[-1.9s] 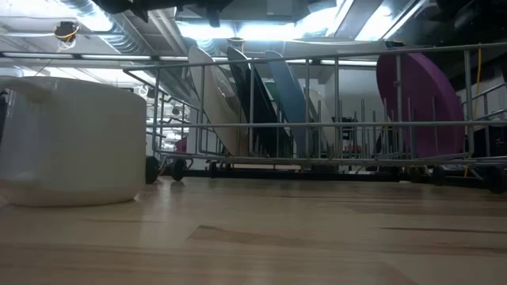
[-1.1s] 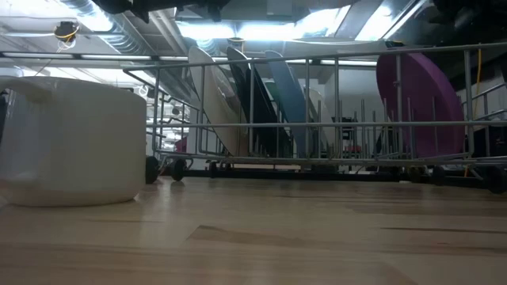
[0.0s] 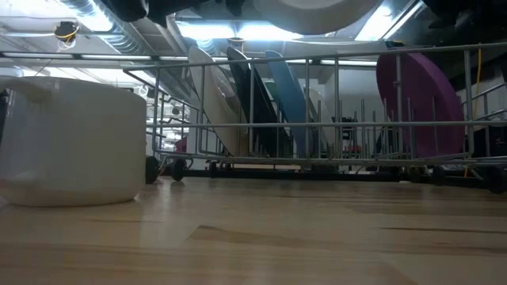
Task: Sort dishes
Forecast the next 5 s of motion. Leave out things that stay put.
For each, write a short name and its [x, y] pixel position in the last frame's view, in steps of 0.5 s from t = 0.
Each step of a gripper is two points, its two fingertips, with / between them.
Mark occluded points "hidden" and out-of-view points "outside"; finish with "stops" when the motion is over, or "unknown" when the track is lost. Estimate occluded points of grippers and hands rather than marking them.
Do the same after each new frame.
small white plate: [317, 2] [316, 4] [313, 6] [306, 2] [324, 7] [339, 16] [340, 42] [340, 67] [340, 83] stops
robot's left gripper: outside outside outside outside outside outside [329, 39]/[330, 36] [329, 48]/[330, 45] stops
robot's right gripper: outside outside outside outside outside outside outside [406, 24]/[413, 27] [425, 72]/[434, 73] [433, 97]/[443, 99] [425, 111]/[434, 112]

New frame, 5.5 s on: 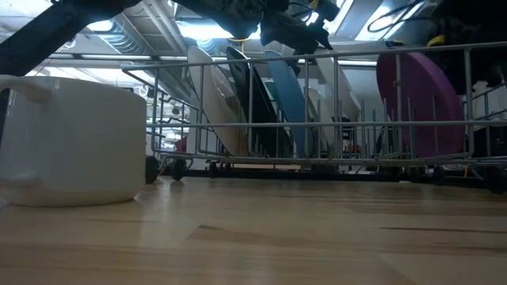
small white plate: [338, 85] [338, 85] [339, 85] [331, 91] [325, 96] [329, 110] [332, 113] [338, 116] stops
grey wire dish rack: [332, 112] [332, 112] [322, 111] [317, 111] [315, 110] [312, 108] [311, 108] [311, 108] [312, 108] stops
robot's left gripper: [329, 49]/[330, 47] [329, 49]/[330, 47] [329, 48]/[330, 46] [328, 55]/[329, 53] [318, 63]/[320, 60] [318, 77]/[319, 75] [317, 73]/[321, 69] [316, 73]/[322, 66] [321, 42]/[326, 34] [325, 11]/[332, 3] [311, 21]/[318, 14]
robot's right gripper: [421, 105]/[430, 105] [447, 109]/[458, 110] [437, 114]/[447, 116] [430, 116]/[440, 117] [430, 116]/[439, 118] [427, 116]/[435, 117] [427, 116]/[436, 117] [427, 116]/[436, 118] [427, 114]/[436, 116] [429, 113]/[438, 114] [434, 110]/[442, 112]

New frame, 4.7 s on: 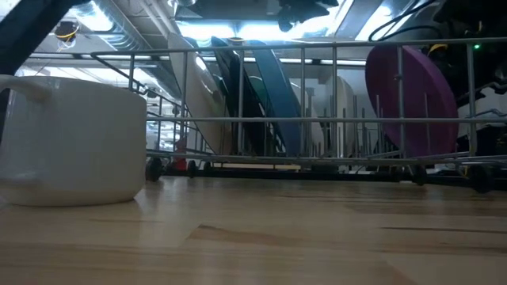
robot's left gripper: [329, 11]/[337, 4] [291, 19]/[298, 13] [205, 44]/[208, 42] [148, 62]/[149, 61] [105, 101]/[109, 100] [89, 136]/[87, 137] [90, 152]/[91, 155] [107, 166]/[109, 171] [106, 175]/[107, 179] [106, 177]/[106, 177] [116, 150]/[116, 151]
robot's right gripper: [429, 112]/[438, 113] [441, 102]/[449, 104] [444, 84]/[452, 88] [445, 85]/[452, 89] [445, 86]/[453, 90] [445, 85]/[453, 90] [446, 86]/[454, 91] [447, 86]/[454, 91] [447, 87]/[454, 91] [454, 90]/[460, 94] [454, 91]/[461, 94]

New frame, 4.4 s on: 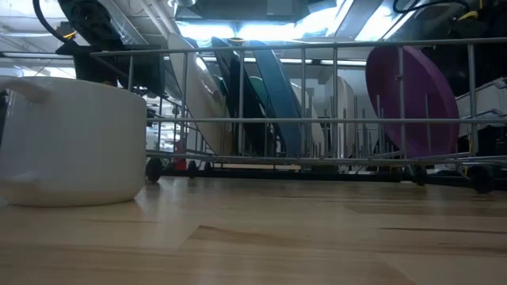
pink plate: hidden hidden hidden hidden [160, 13] [231, 5] [307, 0] [320, 16] [333, 32] [339, 43] [344, 52]
robot's left gripper: [106, 177]/[106, 178] [115, 158]/[115, 158] [118, 123]/[118, 123] [145, 51]/[145, 51] outside outside outside outside outside outside outside

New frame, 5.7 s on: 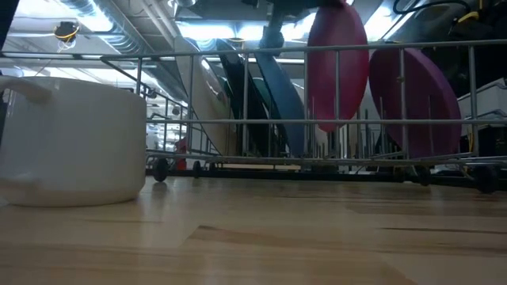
pink plate: [337, 66] [343, 62] [350, 52] [352, 44] [351, 46] [353, 48] [356, 50] [353, 66] [342, 78] [328, 92] [324, 101]
robot's left gripper: [342, 4]/[342, 4] outside outside outside outside outside outside [349, 10]/[349, 10] [339, 31]/[343, 23] [334, 37]/[342, 23] [334, 28]/[343, 15]
robot's right gripper: [454, 90]/[460, 94] [453, 90]/[459, 93] [453, 90]/[459, 93] [452, 90]/[458, 93] [452, 90]/[458, 93] [452, 90]/[457, 92] [447, 86]/[452, 90] [441, 83]/[446, 86] stops

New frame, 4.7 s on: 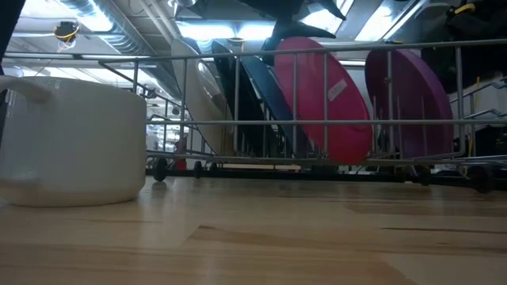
pink plate: [323, 101] [324, 101] [324, 101] [324, 101] [324, 101] [324, 101] [328, 99] [339, 96] [343, 99] stops
robot's left gripper: [334, 37]/[342, 23] [335, 9]/outside outside [257, 28]/[253, 24] [263, 53]/[264, 52] [273, 45]/[273, 45] [276, 69]/[276, 68] [305, 53]/[306, 53] [326, 52]/[326, 51] [323, 49]/[323, 48] outside

